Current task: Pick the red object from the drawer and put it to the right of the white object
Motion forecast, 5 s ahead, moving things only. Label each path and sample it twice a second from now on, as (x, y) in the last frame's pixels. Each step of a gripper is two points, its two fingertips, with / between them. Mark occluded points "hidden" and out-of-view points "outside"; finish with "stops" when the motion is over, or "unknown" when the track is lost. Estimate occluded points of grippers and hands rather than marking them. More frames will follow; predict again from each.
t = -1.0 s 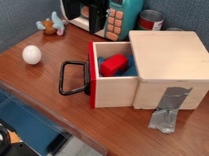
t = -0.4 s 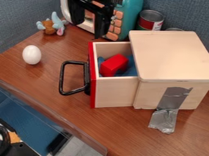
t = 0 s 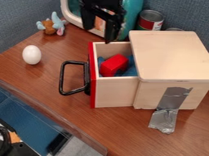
red arch block: (114, 66) (114, 66) (114, 66) (114, 66) (114, 66) (113, 67) (113, 67) (113, 67) (112, 67) (110, 67) (106, 66)
wooden drawer with red front: (114, 74) (114, 74) (114, 74) (114, 74) (114, 74) (114, 74) (113, 74) (113, 74) (113, 74) (111, 74) (108, 75)
black robot gripper: (88, 29)/(108, 43) (100, 41)/(120, 57) (102, 48)/(122, 63) (101, 48)/(120, 63) (100, 48)/(118, 63) (101, 55)/(117, 69) (102, 60)/(119, 75) (102, 60)/(114, 71) (101, 61)/(110, 68) (99, 60)/(111, 69) (97, 63)/(113, 75)

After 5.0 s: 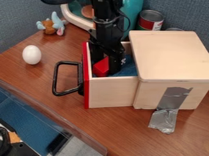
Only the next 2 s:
red arch block: (106, 66) (104, 62) (98, 39) (91, 16) (67, 11)
black robot gripper: (97, 63)/(113, 75) (97, 60)/(108, 70) (89, 36)/(102, 46) (81, 12)/(95, 21) (58, 7)/(72, 15)

